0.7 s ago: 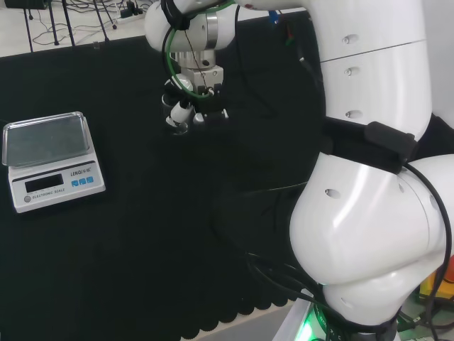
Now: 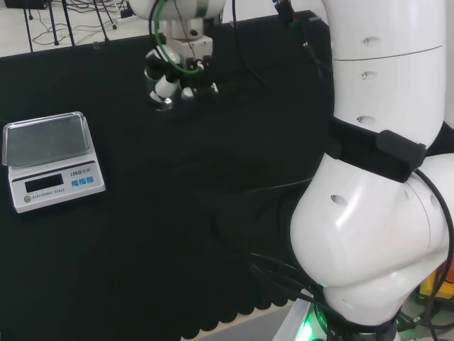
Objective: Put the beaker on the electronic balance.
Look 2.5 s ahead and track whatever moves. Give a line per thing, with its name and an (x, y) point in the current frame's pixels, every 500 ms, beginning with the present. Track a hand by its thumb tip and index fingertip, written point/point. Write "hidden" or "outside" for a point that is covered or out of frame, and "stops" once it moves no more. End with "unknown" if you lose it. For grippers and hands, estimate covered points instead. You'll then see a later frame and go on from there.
clear glass beaker: (159, 89) (116, 91) (76, 104) (45, 121) (44, 129) (45, 130)
five-fingered robot hand: (154, 100)/(149, 70) (112, 105)/(103, 71) (71, 119)/(60, 82) (38, 134)/(26, 97) (36, 142)/(23, 106) (37, 149)/(15, 102)

